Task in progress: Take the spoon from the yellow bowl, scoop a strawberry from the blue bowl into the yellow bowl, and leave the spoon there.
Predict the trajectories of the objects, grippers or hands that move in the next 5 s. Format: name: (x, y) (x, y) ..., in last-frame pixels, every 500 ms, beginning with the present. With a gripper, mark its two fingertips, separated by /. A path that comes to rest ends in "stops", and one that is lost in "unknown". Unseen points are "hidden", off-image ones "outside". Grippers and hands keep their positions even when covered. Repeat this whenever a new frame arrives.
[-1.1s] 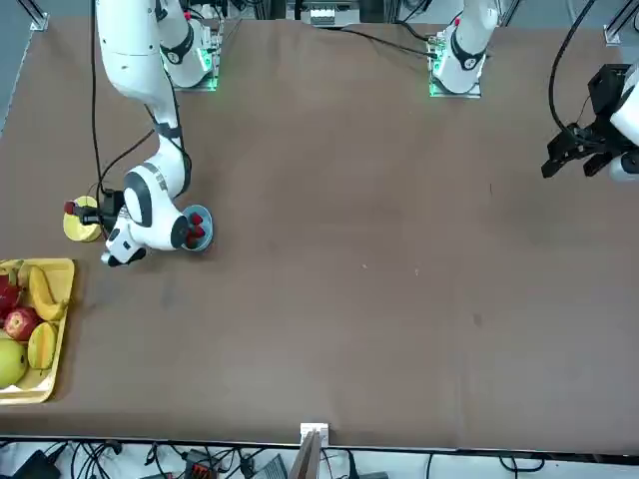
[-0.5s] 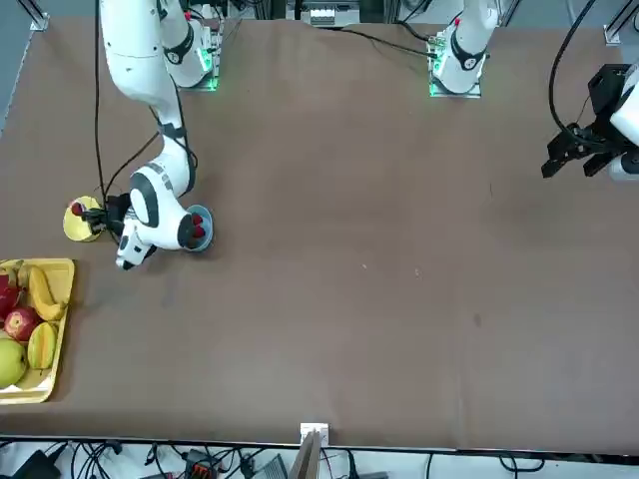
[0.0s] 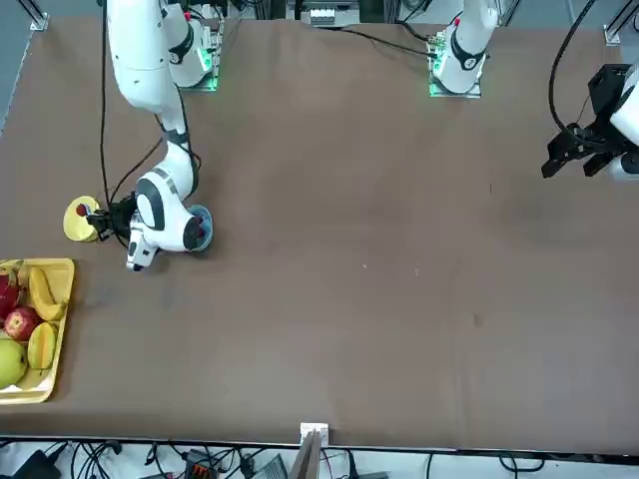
left gripper: (92, 214)/(88, 220) (90, 218)/(85, 224) (91, 217)/(86, 224) (92, 217)/(87, 224) (96, 217)/(91, 223) (95, 213)/(90, 218) (95, 213)/(87, 219) (101, 219)/(83, 227) (102, 222)/(78, 235) (101, 221)/(75, 241) (99, 207)/(69, 237)

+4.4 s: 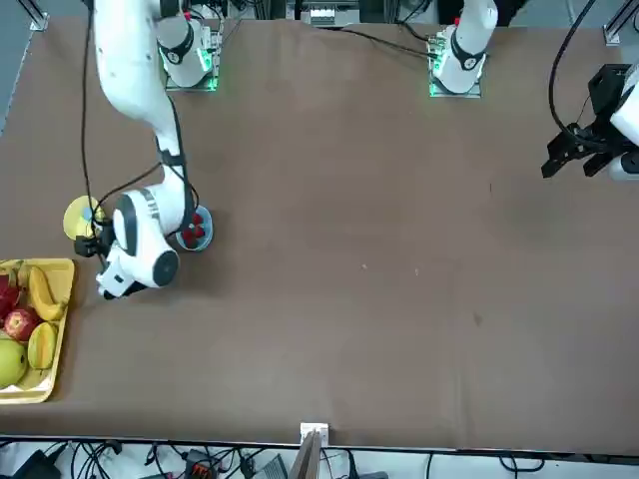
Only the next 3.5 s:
left gripper: (102, 225)/(77, 242) (100, 211)/(71, 238) (98, 197)/(65, 234) (94, 184)/(58, 218) (87, 172)/(49, 191) (80, 161)/(40, 163) (79, 152)/(38, 151) (80, 148)/(38, 147)

